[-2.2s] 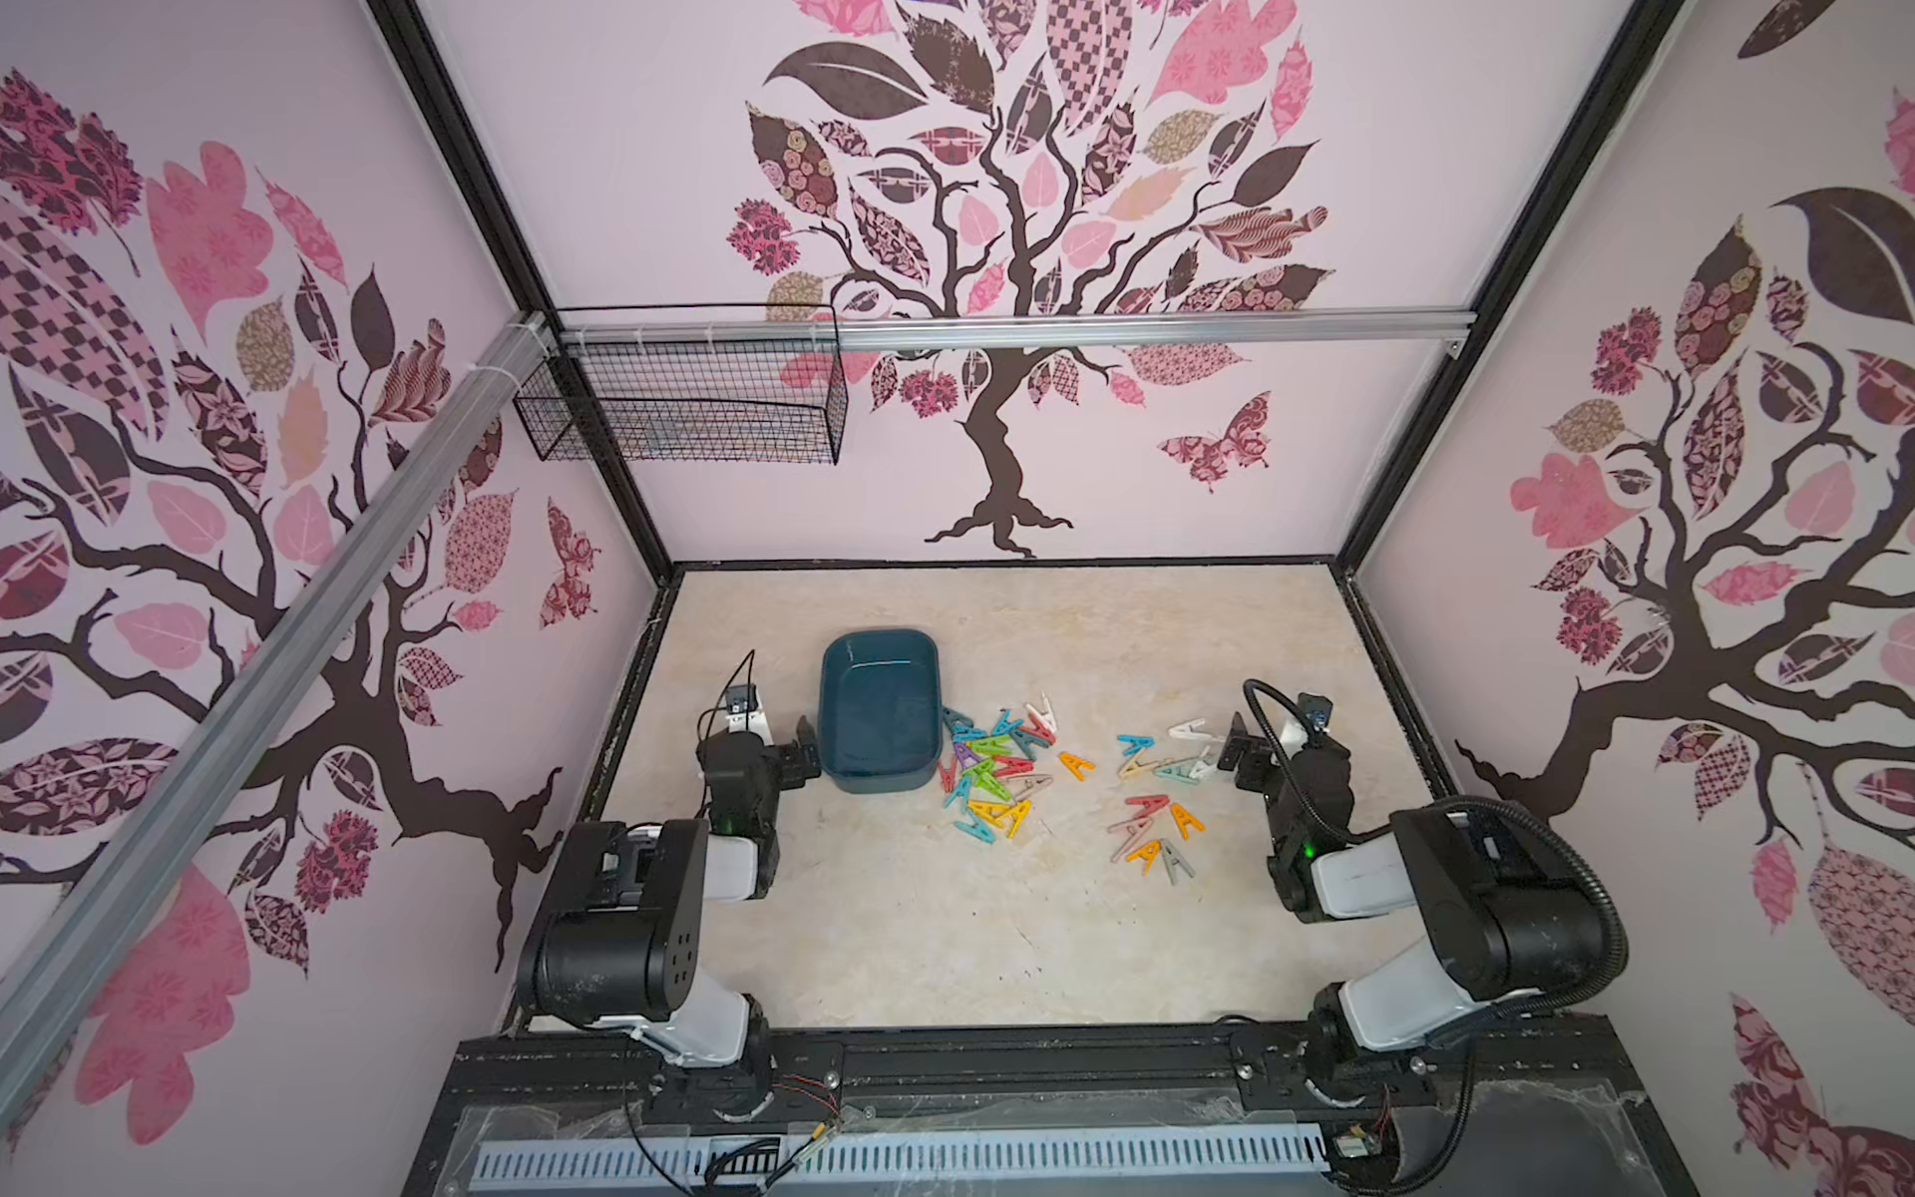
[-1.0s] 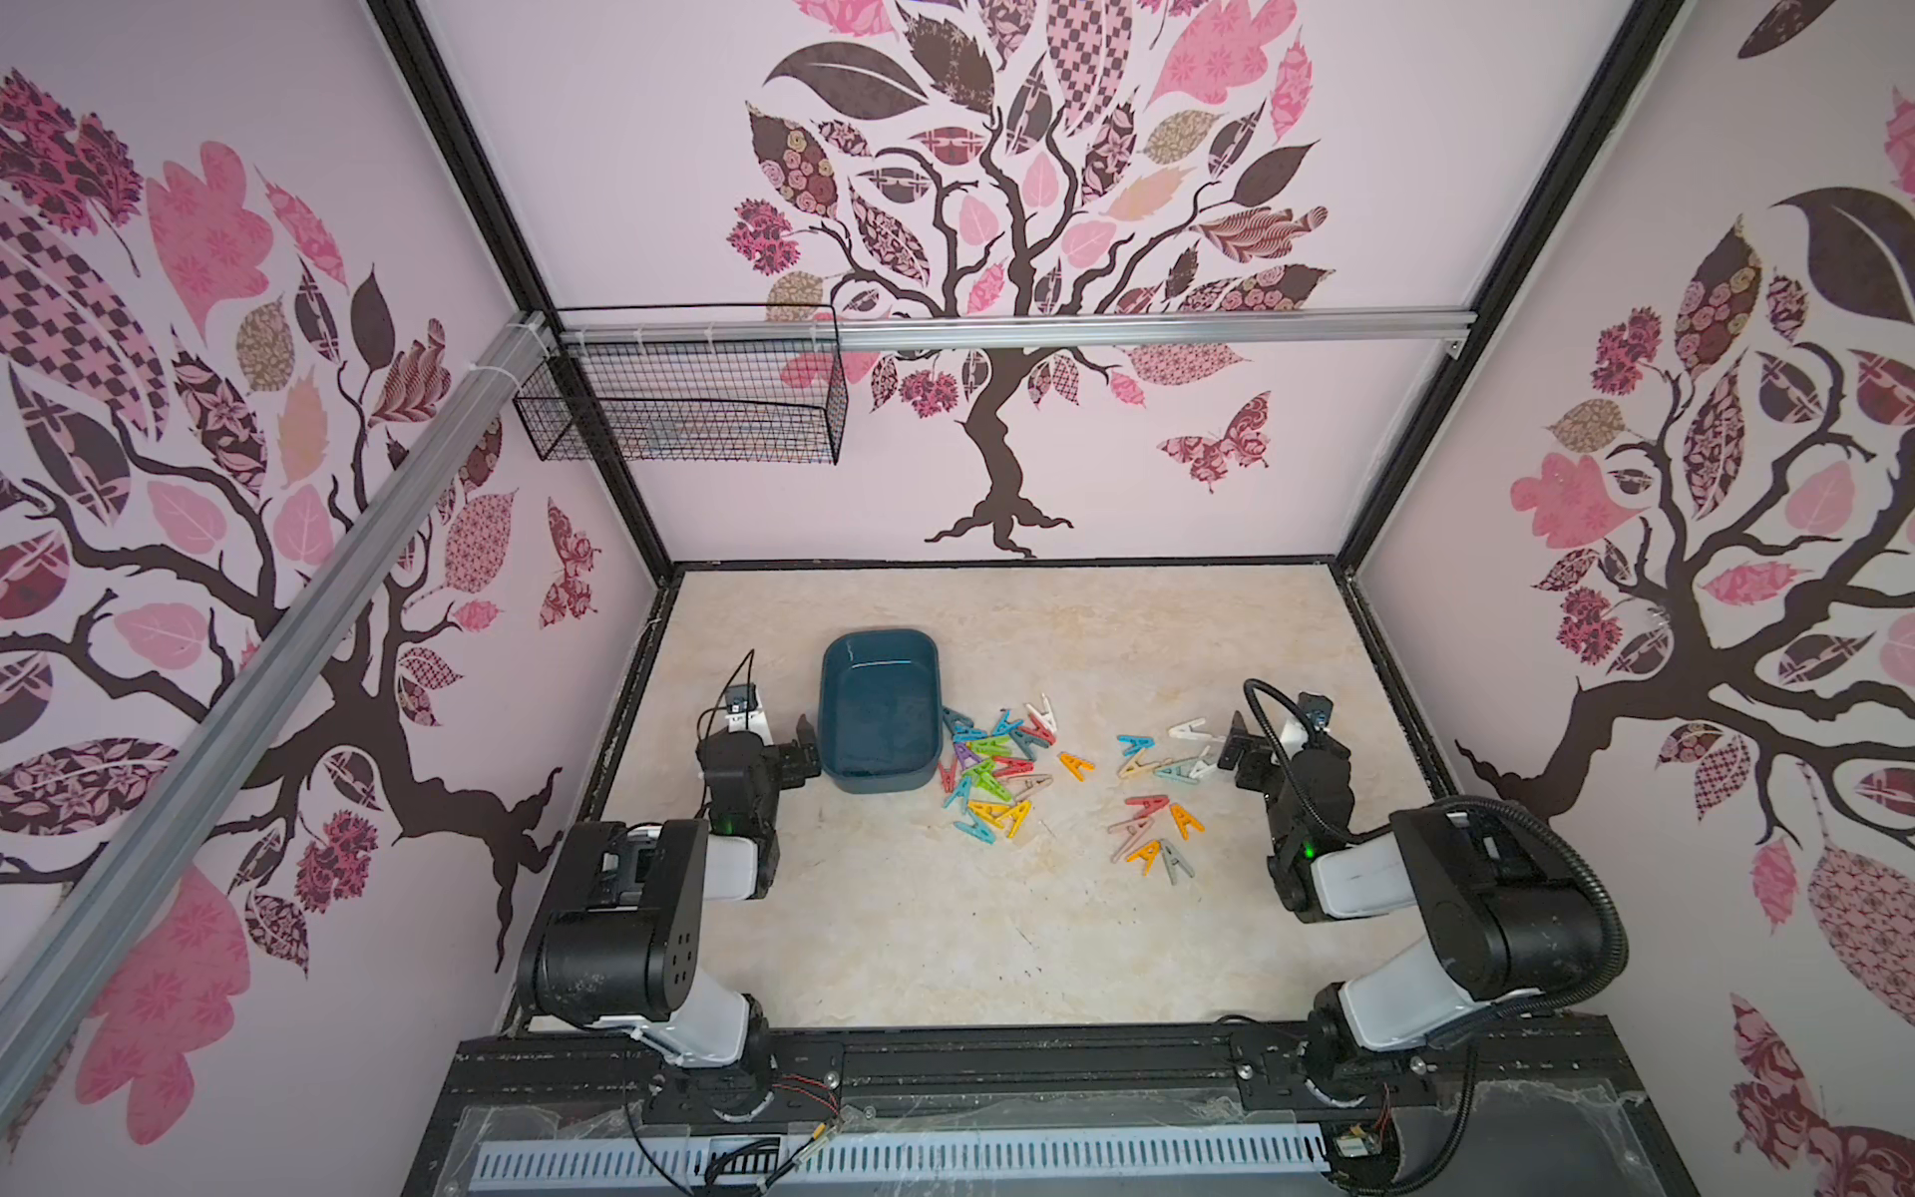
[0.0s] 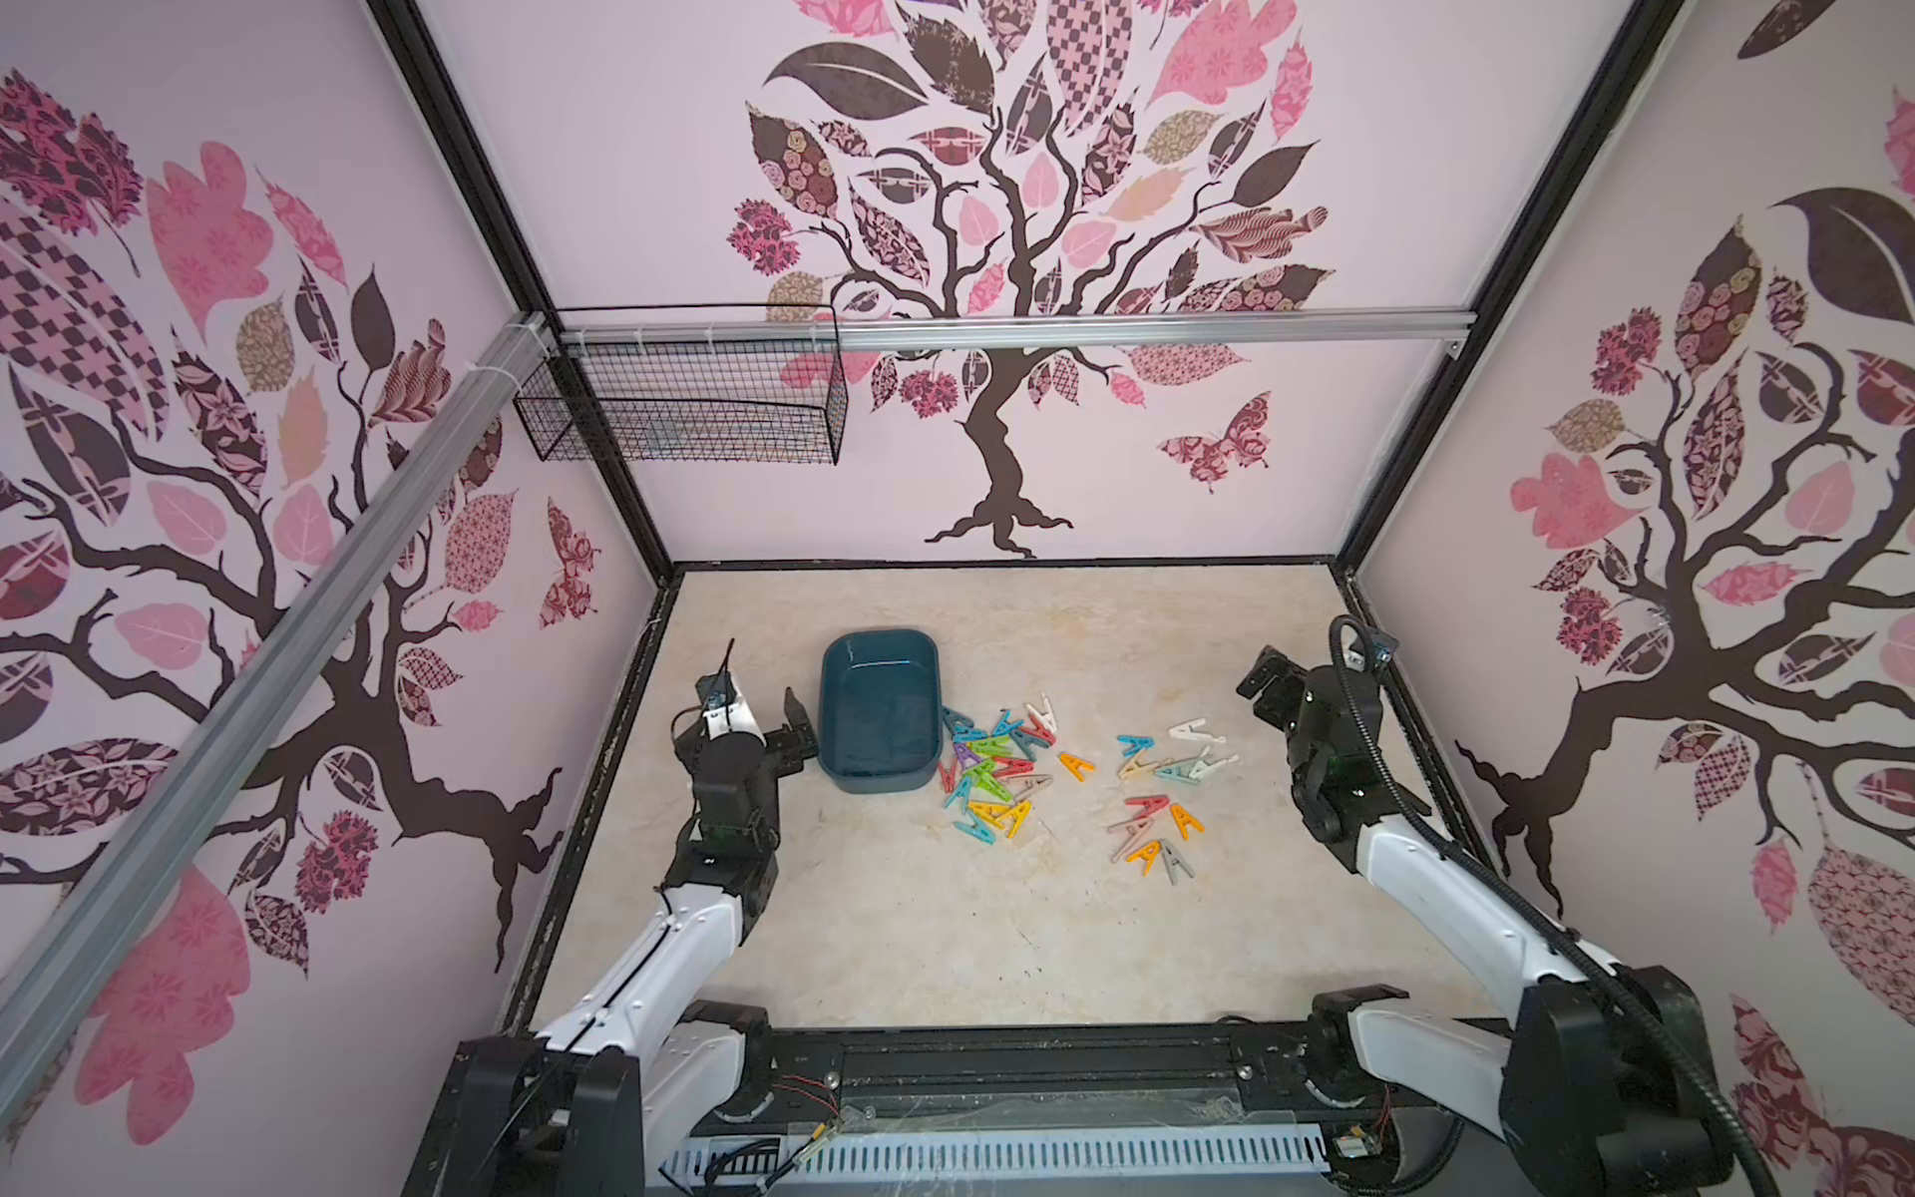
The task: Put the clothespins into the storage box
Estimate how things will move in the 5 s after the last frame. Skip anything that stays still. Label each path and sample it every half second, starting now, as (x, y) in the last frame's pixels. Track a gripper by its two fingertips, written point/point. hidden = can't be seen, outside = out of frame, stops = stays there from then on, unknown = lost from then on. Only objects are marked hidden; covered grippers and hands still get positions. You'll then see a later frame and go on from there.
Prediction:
robot's left gripper: (712, 711)/(788, 690) (687, 673)/(757, 636) (793, 680)/(853, 668) (879, 712)/(932, 713) (926, 706)/(962, 707) (955, 802)/(984, 810) (956, 814)/(978, 819) (964, 812)/(979, 815) (984, 824)/(1001, 828) (977, 826)/(1002, 832) (995, 819)/(1014, 824)
robot's right gripper: (1264, 650)/(1330, 688) (1210, 657)/(1258, 695) (1117, 740)/(1167, 751) (1062, 702)/(1099, 706) (1057, 720)/(1089, 726) (1078, 764)/(1121, 770) (1081, 791)/(1127, 796) stops

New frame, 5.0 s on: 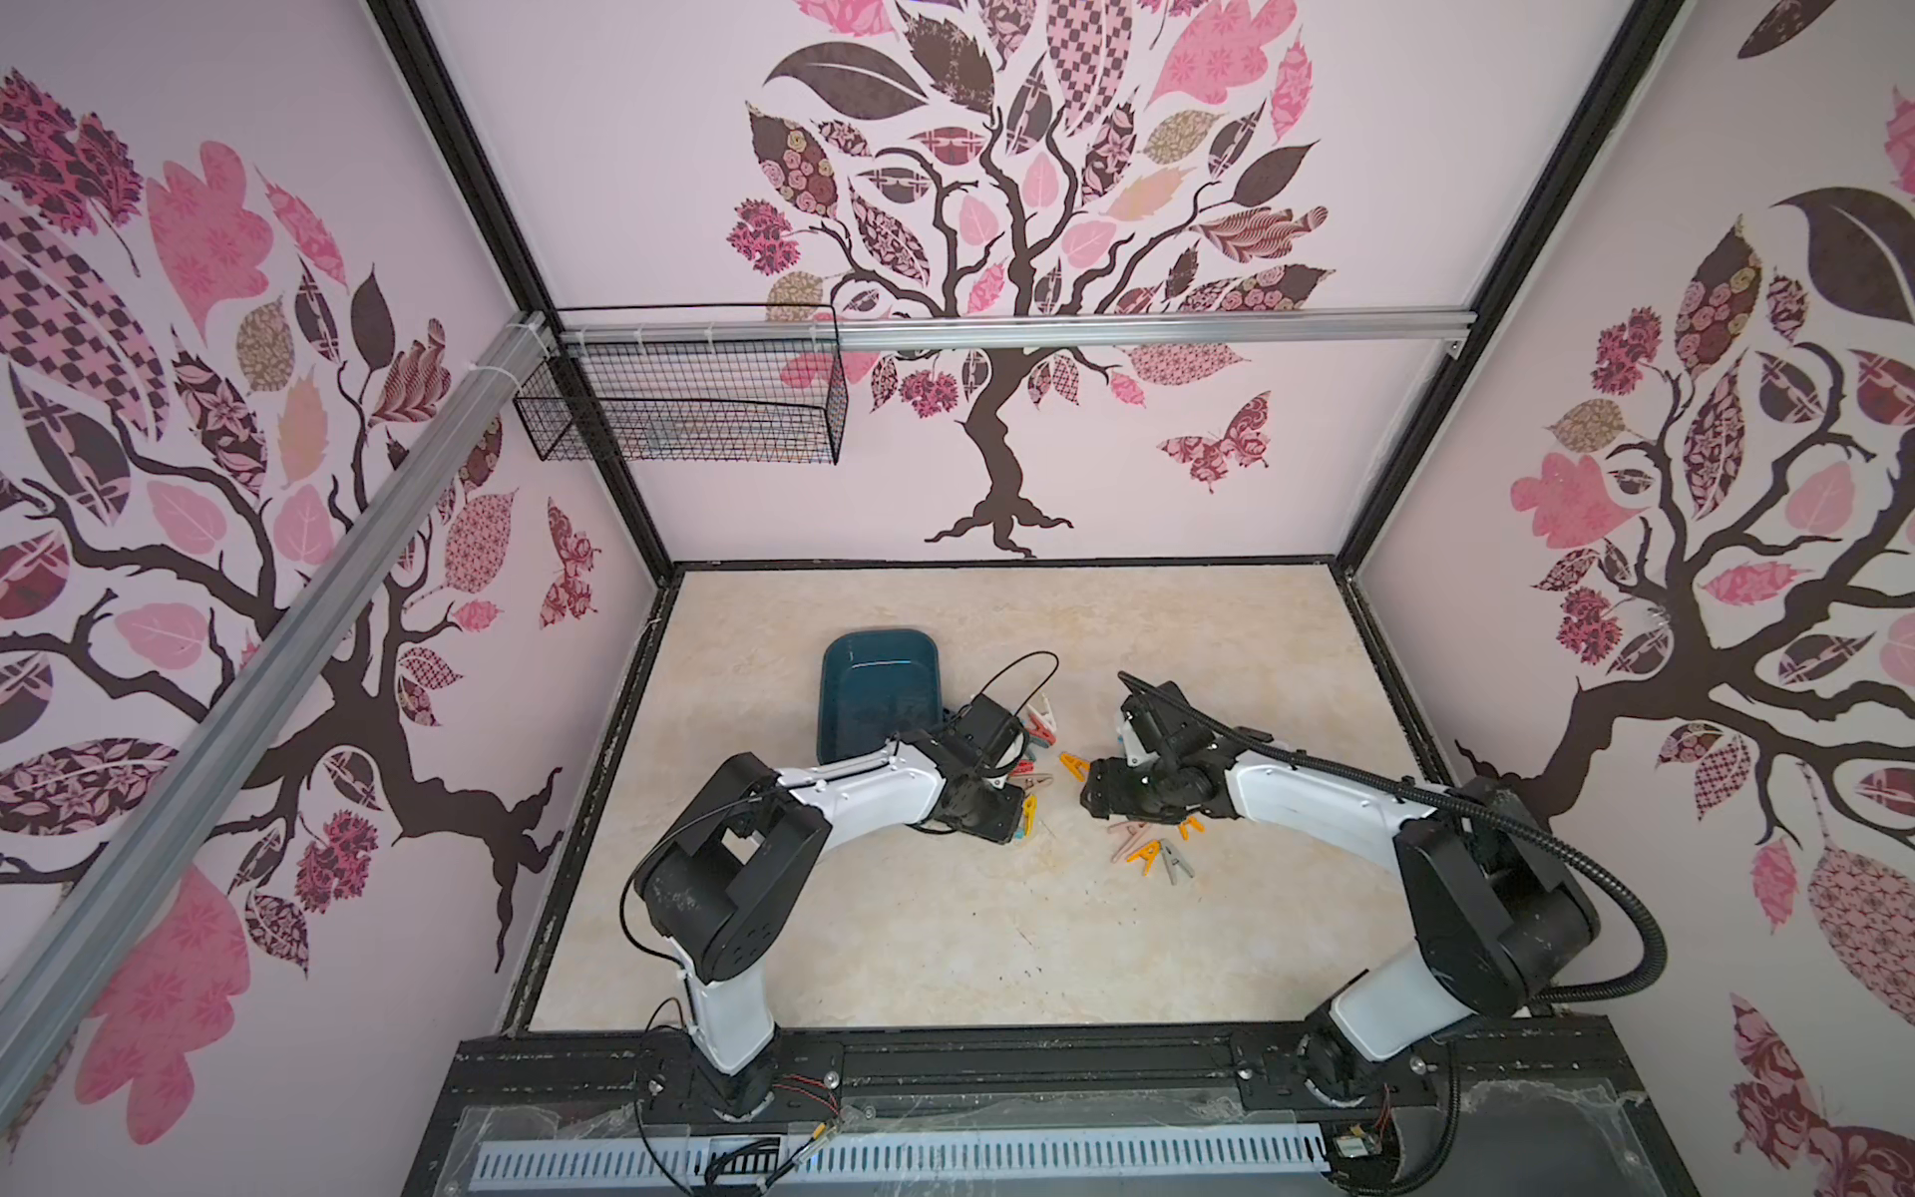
teal clothespin: (1005, 835) (1006, 847) (1004, 856) (1011, 860) hidden hidden hidden hidden hidden hidden (862, 745)
robot's left gripper: (995, 819)/(1014, 824) (999, 832)/(1009, 835) (979, 834)/(1003, 841) (997, 835)/(1029, 848) (1000, 872)/(1027, 887) (1007, 860)/(1027, 871) (1006, 850)/(1017, 856) (886, 722)/(898, 722) (843, 706)/(877, 704) (926, 790)/(956, 796) (935, 823)/(956, 827)
robot's right gripper: (1080, 801)/(1125, 806) (1080, 800)/(1125, 806) (1079, 799)/(1124, 804) (1081, 805)/(1126, 810) (1081, 805)/(1126, 810) (1082, 806)/(1126, 812) (1084, 809)/(1128, 815) (1076, 809)/(1119, 815) (1043, 819)/(1083, 822) stops

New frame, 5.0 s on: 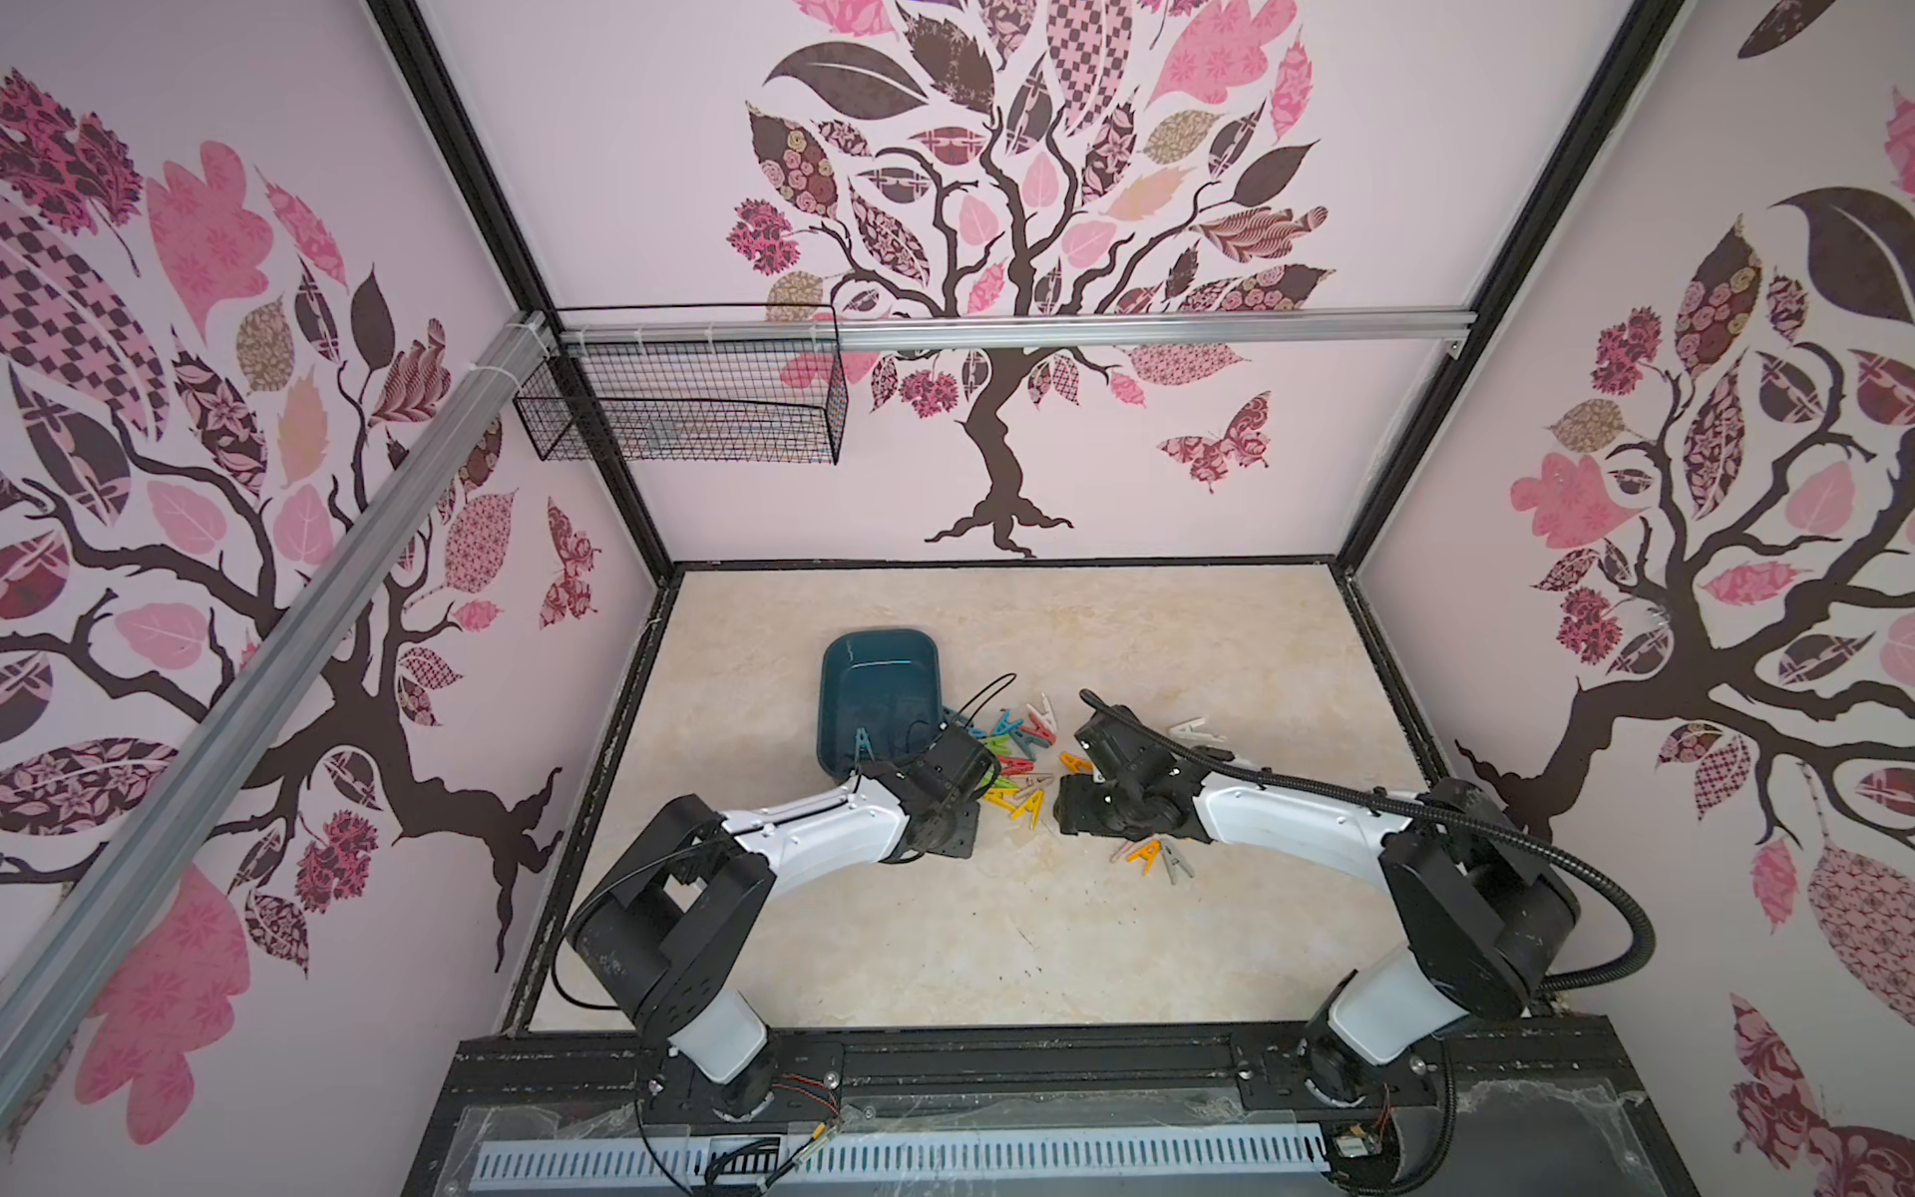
yellow clothespin: (1032, 805) (1032, 805) (1032, 805) (1032, 805) (1032, 805) (1032, 805) (1032, 805) hidden hidden (907, 706) (907, 706)
robot's left gripper: (935, 823)/(956, 827) (949, 809)/(963, 812) (963, 785)/(964, 785) (879, 715)/(880, 715) (907, 707)/(939, 712) (994, 810)/(1012, 818) (1006, 818)/(1019, 825) (1025, 815)/(1025, 815) (908, 706)/(909, 706) (864, 711)/(883, 710) (937, 746)/(962, 751)
robot's right gripper: (1054, 813)/(1095, 816) (1057, 817)/(1099, 819) (1058, 817)/(1100, 819) (1053, 815)/(1094, 817) (1056, 803)/(1124, 796) (1111, 762)/(1182, 761) (1110, 771)/(1179, 771) (1108, 772)/(1175, 773) (1099, 774)/(1159, 778) (1094, 789)/(1151, 793) (1120, 823)/(1167, 829)

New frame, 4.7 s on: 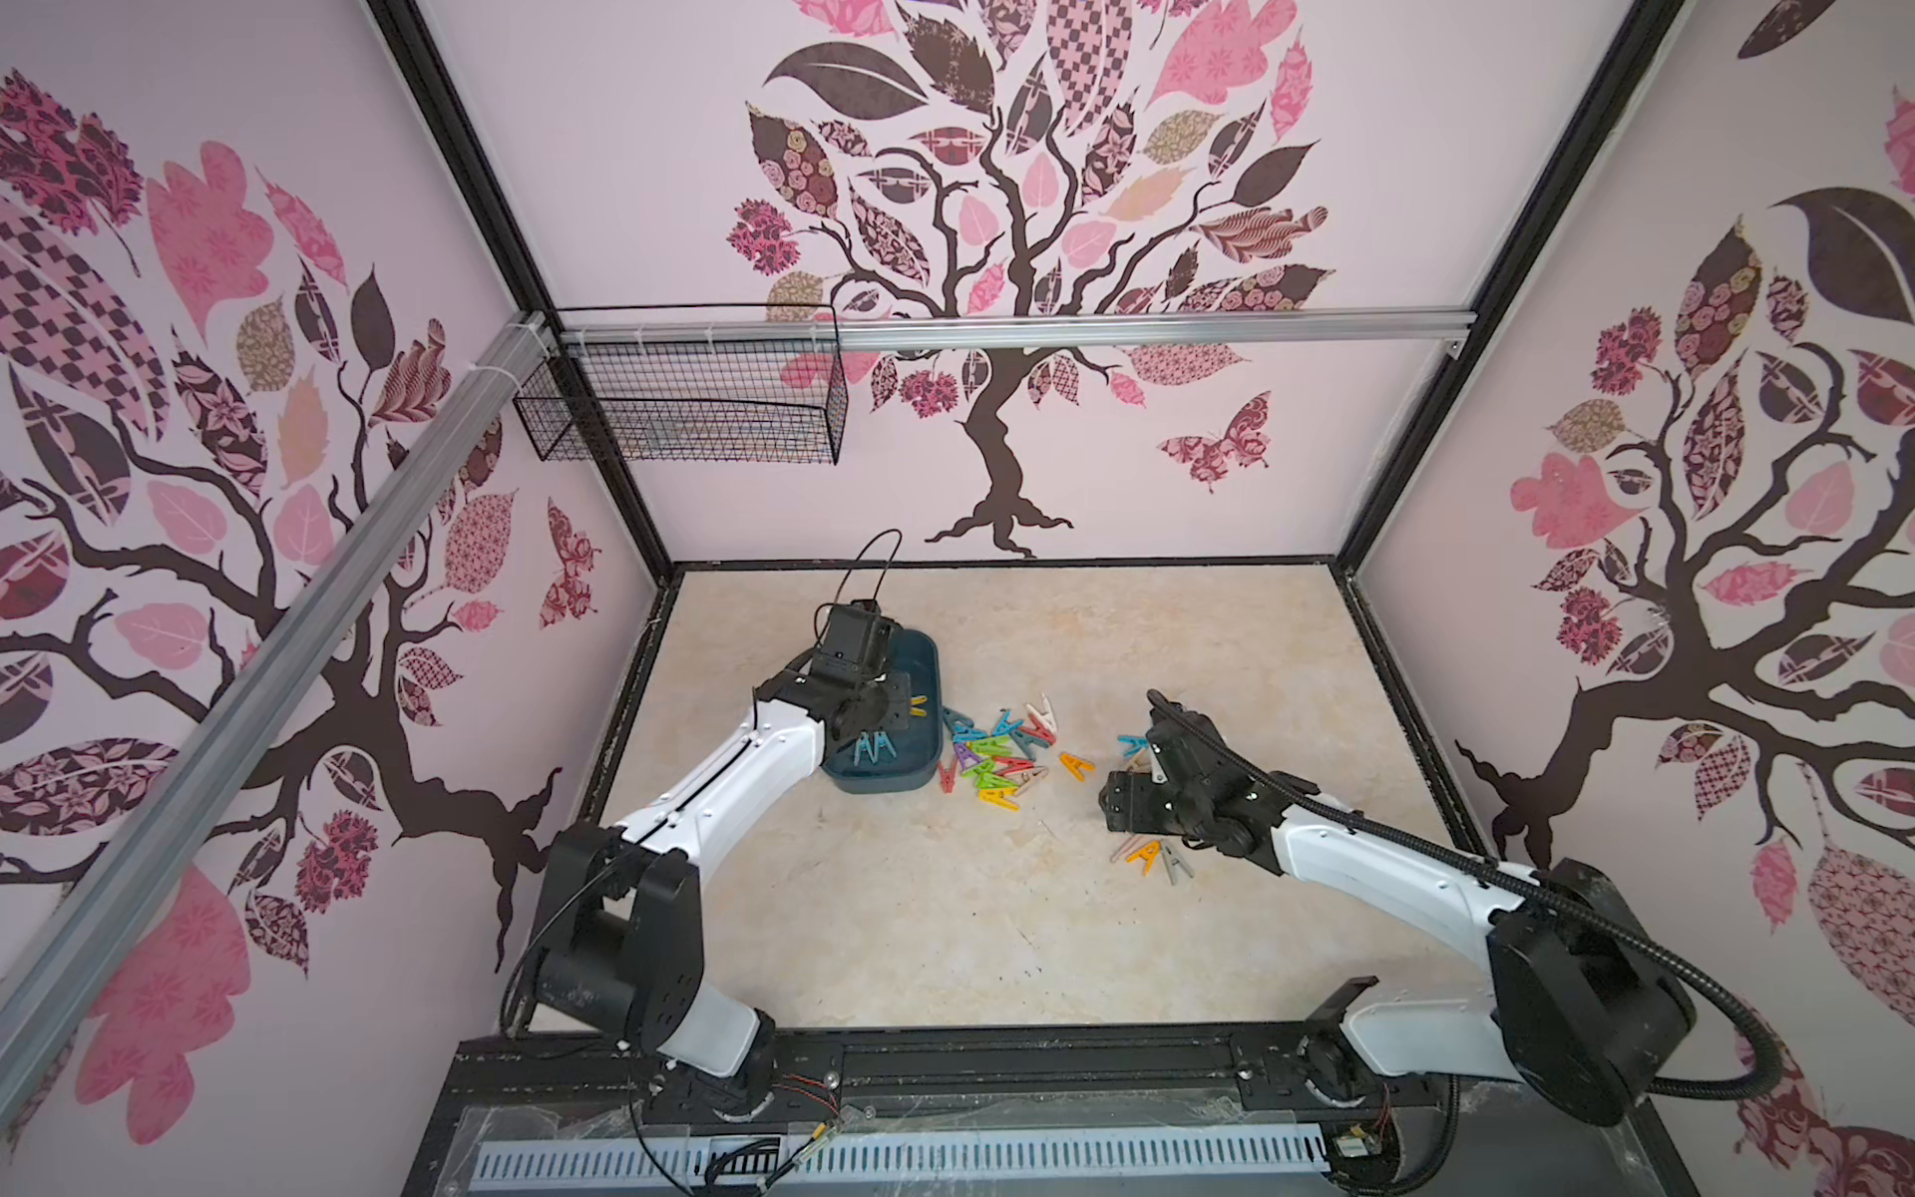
pale pink clothespin: (1128, 835) (1130, 838) (1119, 839) (1082, 832) (1050, 826) hidden hidden hidden hidden (877, 721) hidden
robot's left gripper: (875, 697)/(898, 697) (958, 787)/(983, 795) (954, 812)/(989, 825) (947, 833)/(972, 841) (991, 870)/(1015, 882) (1032, 841)/(1049, 852) (1034, 826)/(1051, 836) (1049, 814)/(1064, 824) (1028, 777)/(1029, 778) (855, 700)/(857, 700) (843, 706)/(868, 702)
robot's right gripper: (1100, 800)/(1155, 803) (1136, 848)/(1170, 854) (1123, 829)/(1155, 835) (1050, 825)/(1075, 827) (1086, 787)/(1120, 795) (1103, 807)/(1139, 813) (1111, 816)/(1147, 822) (1111, 815)/(1146, 821) (1106, 812)/(1141, 818) (1068, 811)/(1101, 813) (1047, 820)/(1073, 817)

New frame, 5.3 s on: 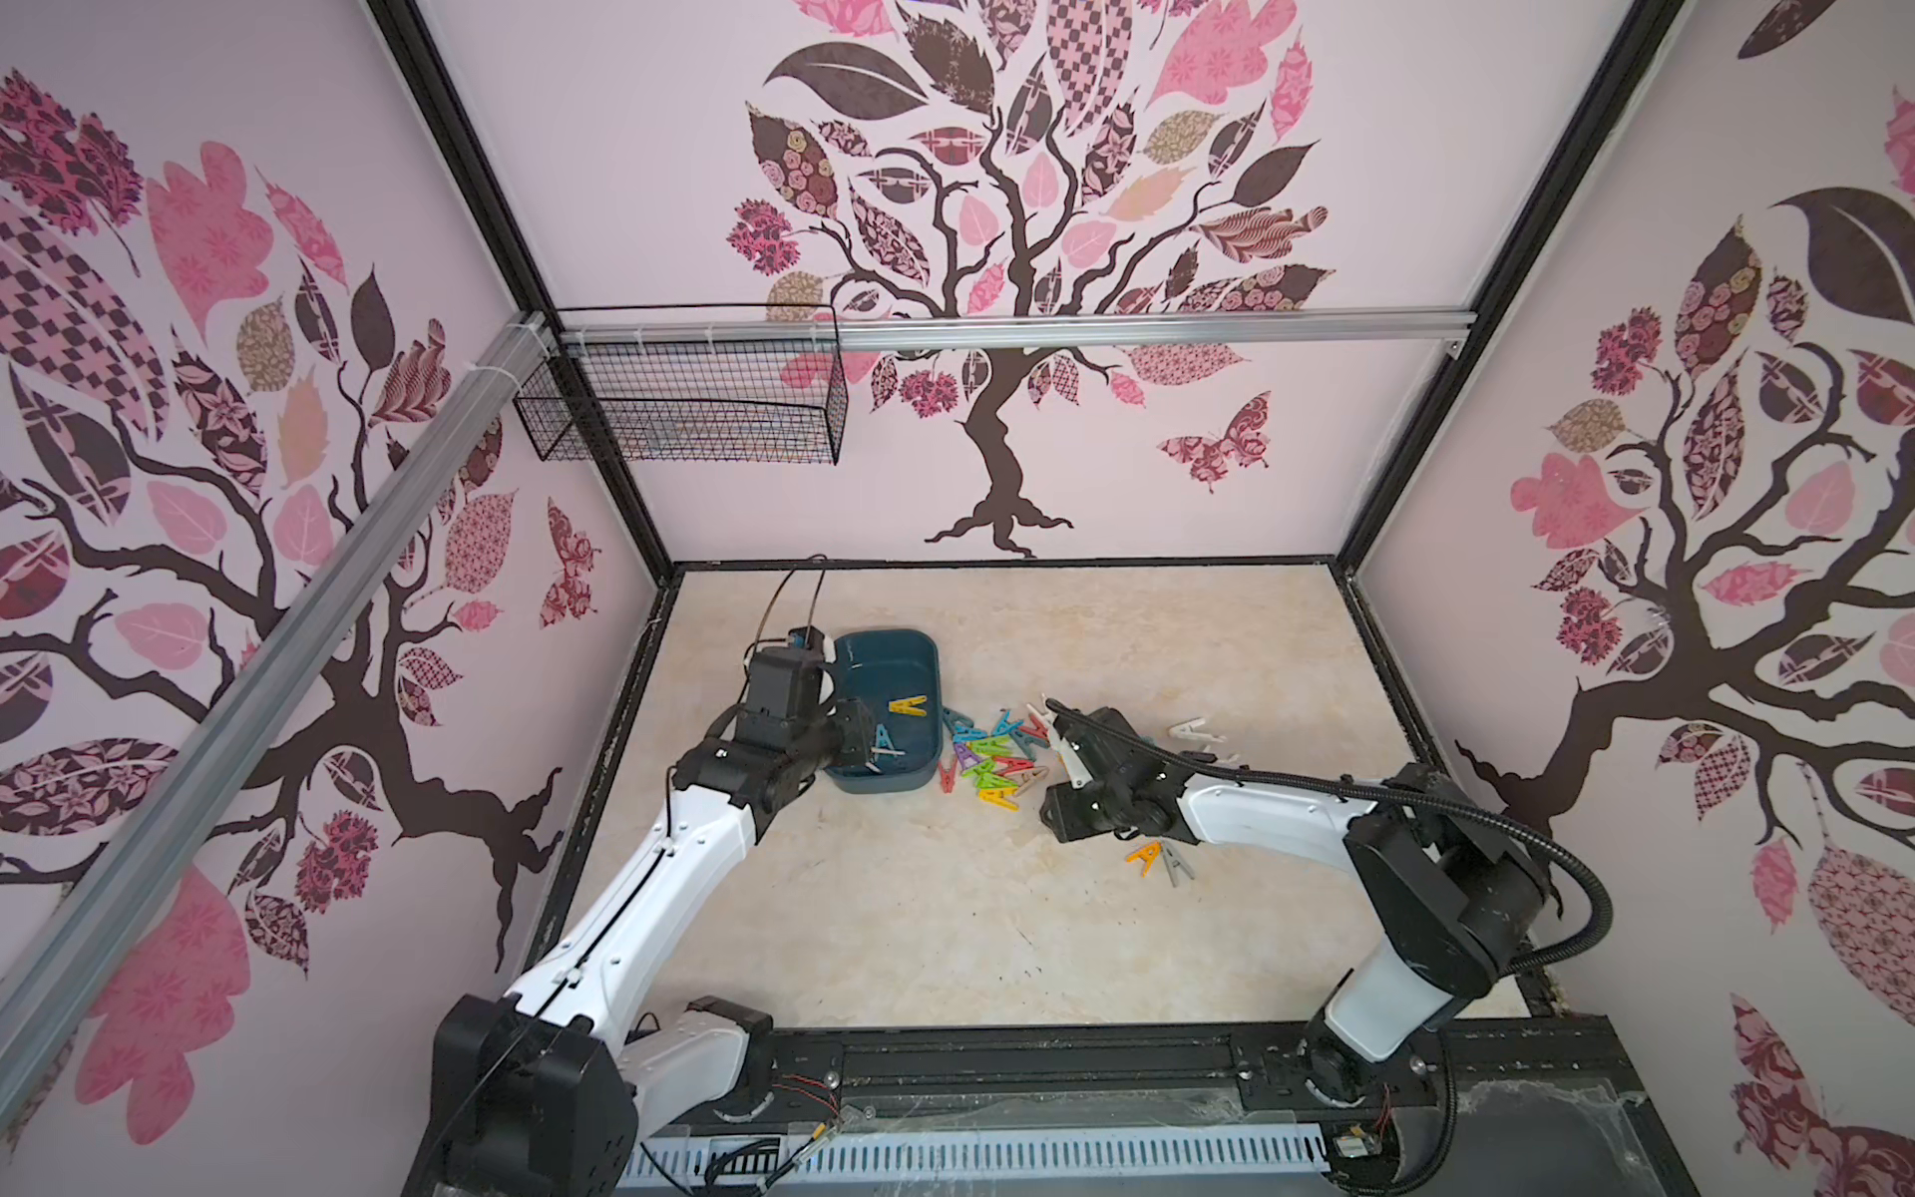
yellow clothespin: (999, 799) (999, 799) (990, 793) (984, 778) (966, 756) (905, 718) (901, 742) stops
lime green clothespin: (987, 781) (987, 781) (987, 781) hidden hidden (1005, 799) (1005, 799) (1005, 799) (1005, 799) (1010, 815) (1016, 833)
robot's left gripper: (844, 722)/(872, 718) (847, 809)/(892, 803) (844, 810)/(891, 804) (831, 800)/(880, 794) (809, 797)/(863, 788) (800, 799)/(852, 785) (834, 802)/(884, 797) (917, 835)/(966, 846) stops
robot's right gripper: (1039, 818)/(1063, 812) (997, 805)/(1021, 796) (993, 805)/(1003, 800) (995, 816)/(997, 815) (966, 773)/(968, 772) (891, 723)/(906, 720) (965, 765)/(985, 760) (1024, 773)/(1049, 766) (1016, 786)/(1039, 776) (1021, 797)/(1042, 789) (1058, 828)/(1090, 820)

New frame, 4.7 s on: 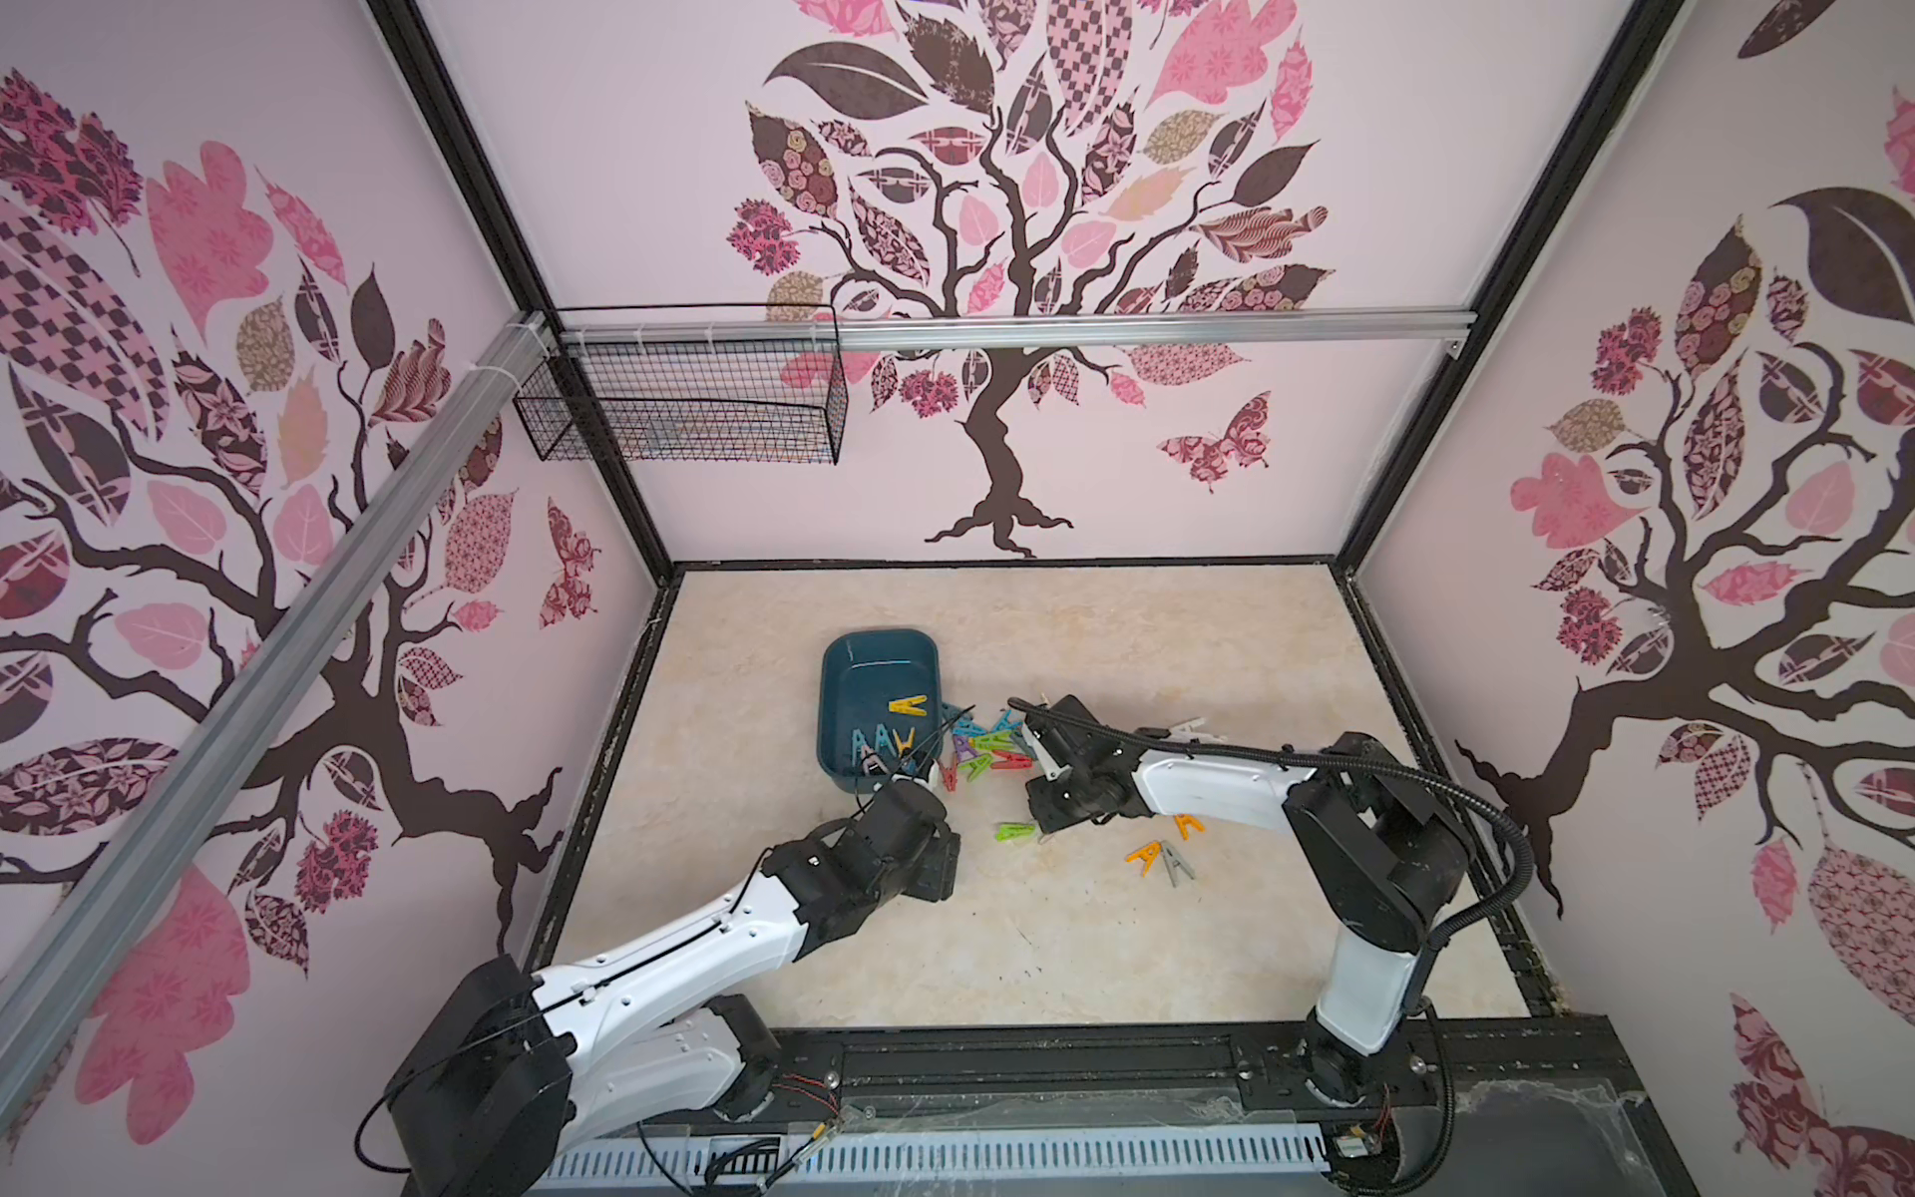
lime green clothespin: (1014, 829) (1017, 837) (1020, 845) (1025, 854) (1031, 868) stops
robot's left gripper: (907, 836)/(957, 848) (909, 836)/(958, 848) (912, 838)/(960, 850) (910, 834)/(959, 846) (907, 832)/(956, 844) (845, 805)/(897, 803) (803, 815)/(852, 801) (829, 825)/(873, 816) (945, 861)/(983, 879) (995, 869)/(1022, 888) (1019, 878)/(1029, 887)
robot's right gripper: (1031, 813)/(1053, 805) (1076, 841)/(1112, 844) (1057, 843)/(1093, 854) (1055, 842)/(1073, 847) (1056, 838)/(1067, 839) (1045, 810)/(1049, 810) (936, 719)/(940, 718) (928, 732)/(949, 728) (1079, 793)/(1104, 794) (1105, 808)/(1131, 809) (1110, 806)/(1136, 807)

